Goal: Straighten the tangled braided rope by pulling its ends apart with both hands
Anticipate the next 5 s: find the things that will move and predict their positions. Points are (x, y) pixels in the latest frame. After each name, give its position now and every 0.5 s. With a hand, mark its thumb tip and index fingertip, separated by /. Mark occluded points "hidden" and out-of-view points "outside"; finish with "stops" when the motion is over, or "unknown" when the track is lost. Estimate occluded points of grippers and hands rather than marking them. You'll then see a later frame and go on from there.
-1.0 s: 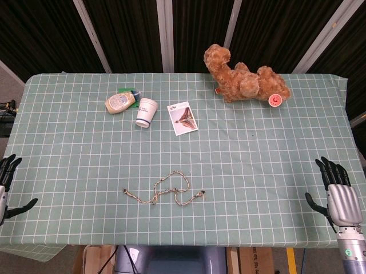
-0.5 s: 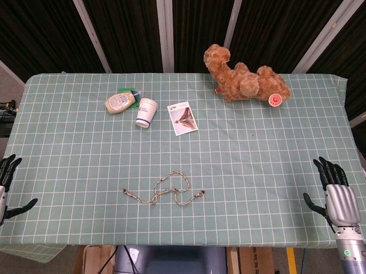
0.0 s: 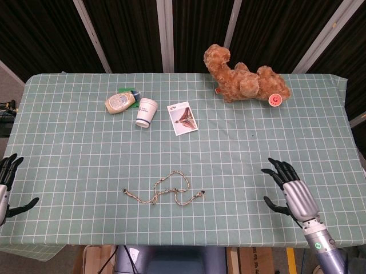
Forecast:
braided rope: (166, 191) (166, 191) (166, 191) (166, 191) (166, 191) (166, 191) (166, 191) (166, 190) (168, 190) (170, 190) (174, 190)
left robot hand: (39, 198)/(23, 158) (41, 197)/(26, 157) (41, 197)/(27, 156) (41, 197)/(27, 156) (41, 196)/(26, 156) (41, 196)/(27, 156) (41, 196)/(27, 156) (42, 197)/(28, 156) (55, 196)/(50, 161) (112, 199)/(117, 184) (137, 203)/(140, 194)
right robot hand: (265, 197)/(261, 170) (213, 208)/(208, 192) (204, 204)/(201, 193) (199, 202)/(197, 193) (196, 200)/(195, 192) (197, 200)/(196, 193) (197, 198)/(197, 192) (199, 197)/(199, 193) (205, 194)/(205, 191) (209, 195)/(209, 192) (216, 191)/(216, 188)

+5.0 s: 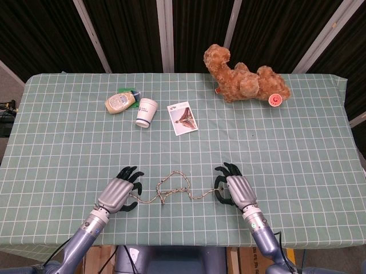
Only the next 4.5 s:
braided rope: (174, 190) (177, 190) (178, 190) (179, 189) (180, 189) (179, 183) (175, 178) (174, 180) (178, 184) (178, 189)
left robot hand: (137, 203)/(140, 194) (141, 201)/(142, 196) (143, 202)/(144, 199) (144, 201)/(145, 199) (141, 198)/(141, 195) (112, 179)/(113, 176) (80, 174)/(80, 172) (67, 181)/(67, 178) (72, 188)/(73, 181) (77, 192)/(79, 178)
right robot hand: (216, 191)/(216, 188) (217, 190)/(217, 187) (218, 189)/(219, 186) (220, 188)/(220, 186) (221, 186)/(222, 184) (246, 177)/(246, 175) (271, 175)/(272, 173) (283, 177)/(283, 174) (284, 179)/(283, 172) (283, 181)/(281, 167)

